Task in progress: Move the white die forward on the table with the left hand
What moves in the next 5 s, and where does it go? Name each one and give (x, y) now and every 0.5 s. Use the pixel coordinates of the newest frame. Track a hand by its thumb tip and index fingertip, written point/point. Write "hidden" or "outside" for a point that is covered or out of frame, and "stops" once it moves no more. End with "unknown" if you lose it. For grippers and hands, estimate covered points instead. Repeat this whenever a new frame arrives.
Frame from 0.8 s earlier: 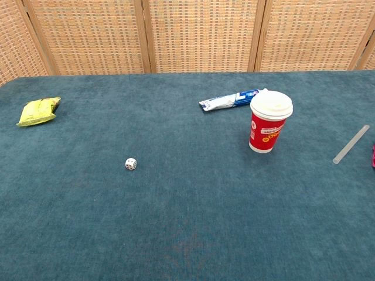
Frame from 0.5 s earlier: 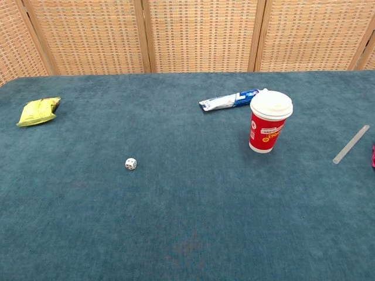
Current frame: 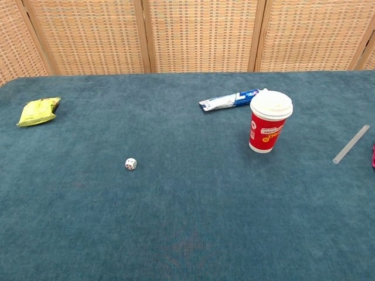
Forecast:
white die: (131, 164) (131, 164) (131, 164) (131, 164) (131, 164) (131, 164) (131, 166) (129, 130) (148, 125) (163, 122) (163, 121)
left robot hand: outside outside (89, 153)/(110, 125) (113, 160)/(126, 144) (119, 168)/(131, 155) (122, 170)/(133, 157) (126, 169)/(133, 161) (124, 135)/(131, 124) (122, 117)/(138, 87) (112, 106)/(137, 54) (81, 118)/(105, 44)

